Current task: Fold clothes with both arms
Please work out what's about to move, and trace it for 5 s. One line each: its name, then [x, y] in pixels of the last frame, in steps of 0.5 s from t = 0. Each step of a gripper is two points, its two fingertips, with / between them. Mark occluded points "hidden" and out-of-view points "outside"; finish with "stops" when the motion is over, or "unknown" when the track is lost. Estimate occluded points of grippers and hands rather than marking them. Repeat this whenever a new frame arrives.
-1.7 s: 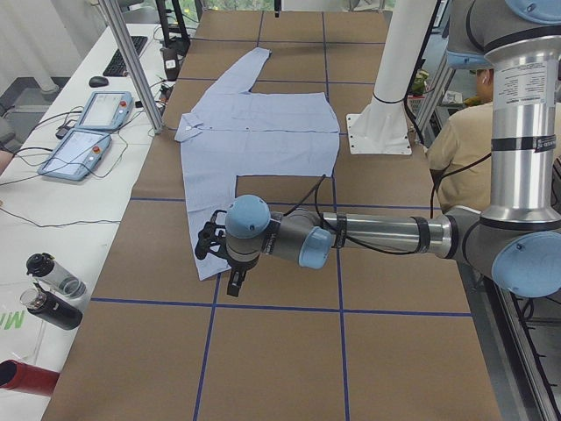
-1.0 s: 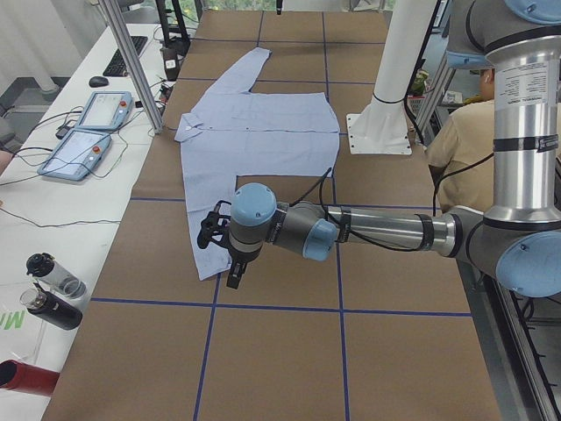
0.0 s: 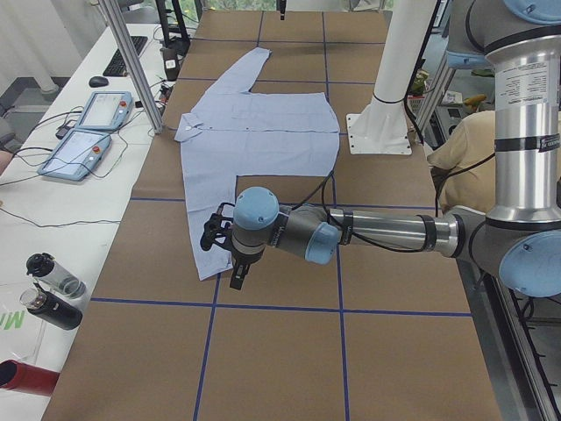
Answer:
robot's left gripper: [238, 282]/[248, 252] [234, 275]/[246, 246] [234, 274]/[246, 245] [234, 274]/[246, 245] [233, 274]/[245, 245] [233, 273]/[245, 244] [232, 272]/[245, 243] stops
robot's right gripper: [283, 21]/[284, 14] [280, 32]/[281, 26] [275, 41]/[276, 34] [272, 47]/[276, 40] [267, 50]/[272, 43] [265, 51]/[271, 45] [265, 52]/[271, 47] [265, 53]/[270, 49] [266, 53]/[269, 50] stops

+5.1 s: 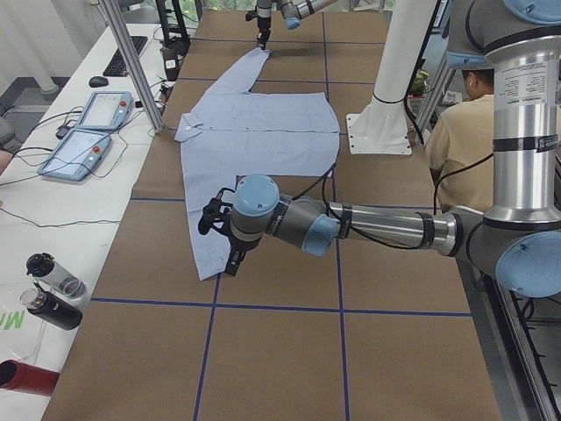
robot's right gripper: [264, 51]/[264, 50] [262, 52]/[266, 48] [262, 52]/[267, 48] [263, 52]/[267, 48] [264, 52]/[266, 50] [263, 51]/[263, 51] [258, 46]/[258, 46] [247, 48]/[248, 48] [242, 71]/[242, 71] [237, 88]/[237, 87] [234, 99]/[234, 99]

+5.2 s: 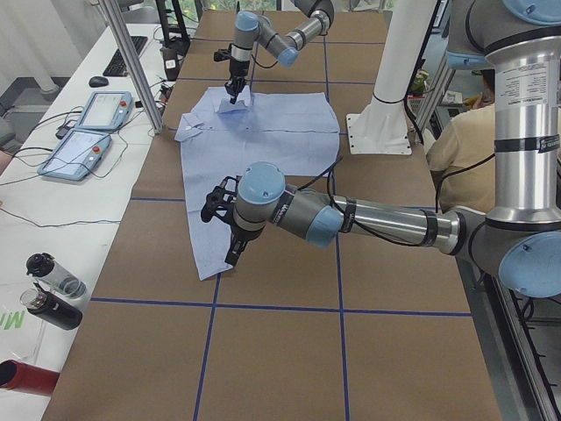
robot's left gripper: [233, 258]/[246, 231] [233, 259]/[247, 231] [233, 258]/[247, 230] [233, 258]/[247, 230] [233, 259]/[247, 231] [235, 260]/[249, 232] [235, 259]/[249, 231] [232, 257]/[245, 230] [220, 254]/[230, 227] [208, 258]/[214, 232] [212, 268]/[215, 248]
robot's right gripper: [233, 104]/[233, 103] [233, 107]/[233, 107] [228, 113]/[228, 113] [225, 115]/[225, 115] [222, 115]/[223, 115] [221, 115]/[221, 115] [219, 118]/[225, 116] [215, 116]/[229, 113] [224, 104]/[237, 100] [234, 84]/[246, 81] [235, 80]/[248, 78]

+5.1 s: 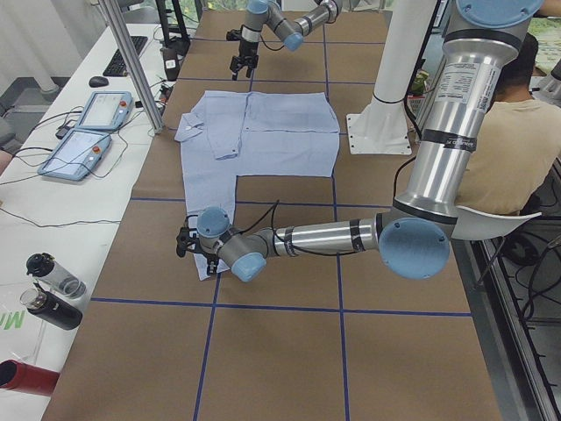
light blue shirt: [246, 151] [246, 151] [246, 151] [247, 151] [248, 149] [250, 145] [253, 141] [255, 137] [258, 134] stops
robot's left gripper: [213, 270]/[216, 251] [217, 274]/[219, 257] [221, 273]/[222, 260] [222, 271]/[223, 266] [221, 255]/[221, 255] [207, 206]/[207, 206] [222, 144]/[222, 144] [240, 109]/[240, 109] [241, 89]/[241, 89] [248, 87]/[248, 87] [256, 87]/[256, 86]
robot's right gripper: [235, 80]/[248, 78] [235, 81]/[247, 78] [235, 81]/[248, 78] [235, 82]/[248, 79] [235, 80]/[247, 78] [231, 69]/[244, 67] [235, 58]/[246, 55] [238, 52]/[248, 48] stops

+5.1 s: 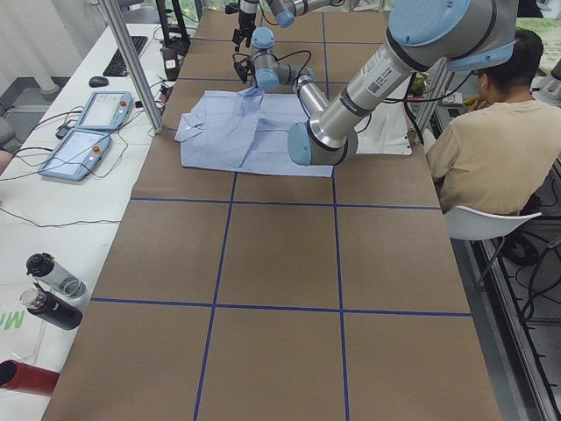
robot's left gripper: [258, 87]/[258, 87] [259, 87]/[259, 85] [263, 84]/[257, 71] [272, 95]/[267, 76] [274, 113]/[272, 93] [274, 118]/[271, 98] stops
robot's right gripper: [238, 52]/[248, 48] [239, 52]/[249, 48] [245, 52]/[254, 48] [267, 69]/[277, 65] [304, 83]/[313, 79] [320, 89]/[330, 84] [322, 93]/[333, 88] [322, 94]/[332, 90] [323, 95]/[331, 91] [324, 95]/[328, 93] [326, 93]/[326, 93]

